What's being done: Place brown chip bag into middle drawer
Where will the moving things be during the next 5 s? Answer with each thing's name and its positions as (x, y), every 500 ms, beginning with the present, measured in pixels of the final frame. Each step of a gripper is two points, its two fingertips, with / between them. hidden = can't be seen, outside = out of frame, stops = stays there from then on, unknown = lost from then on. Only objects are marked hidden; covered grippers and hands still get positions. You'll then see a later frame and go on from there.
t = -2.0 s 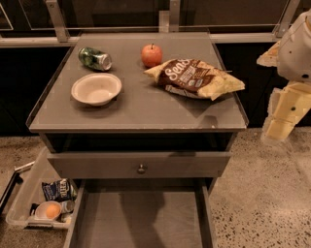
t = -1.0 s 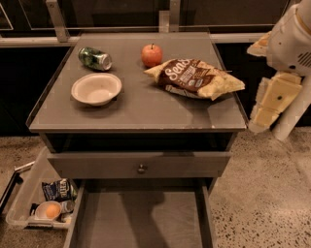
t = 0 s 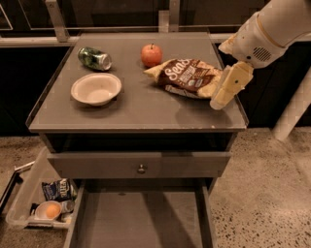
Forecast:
robot gripper: (215, 106)/(219, 47) (205, 105)/(211, 52) (192, 102)/(200, 50) (176, 98)/(186, 49) (162, 94)/(177, 47) (158, 90)/(176, 47) (172, 87)/(190, 47) (172, 85)/(190, 46) (173, 78)/(184, 51) (175, 71)/(180, 58) (176, 65)/(179, 59)

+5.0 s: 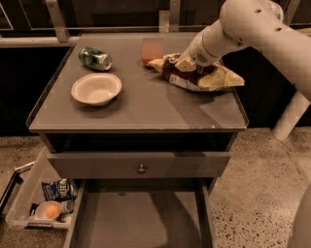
brown chip bag: (196, 74) (196, 74) (195, 73) (201, 66) (215, 58) (228, 60) (227, 63) (216, 85) (201, 117) (214, 158) (211, 176)
robot gripper: (176, 65)/(179, 59) (176, 64)/(178, 58) (176, 61)/(178, 56) (181, 51)/(183, 46) (194, 41)/(196, 36) (205, 38)/(206, 34) (204, 41)/(205, 36) (195, 61)/(196, 56) (182, 92)/(183, 86) (194, 131)/(195, 125) (191, 149)/(192, 143)

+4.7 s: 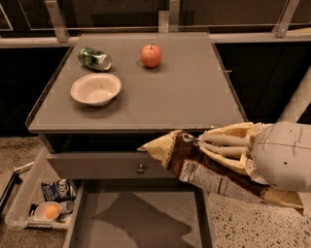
brown chip bag: (219, 172) (207, 177) (190, 190) (176, 203) (175, 209) (163, 215) (151, 221) (140, 226) (144, 225) (153, 222) (158, 219)
robot gripper: (198, 143)/(199, 138) (187, 151)/(189, 146) (173, 168)/(174, 163) (162, 184)/(163, 179) (162, 192)/(163, 187) (150, 199)/(151, 195) (138, 206)/(140, 202) (127, 213)/(129, 209) (129, 214)/(130, 211) (136, 213)/(138, 209) (142, 211)/(144, 207)

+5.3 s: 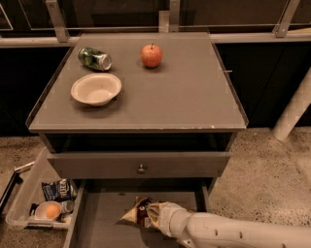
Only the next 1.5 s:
robot gripper: (146, 210)/(148, 206) (146, 210)/(148, 206) (146, 214)/(147, 207) (147, 231)/(153, 190)

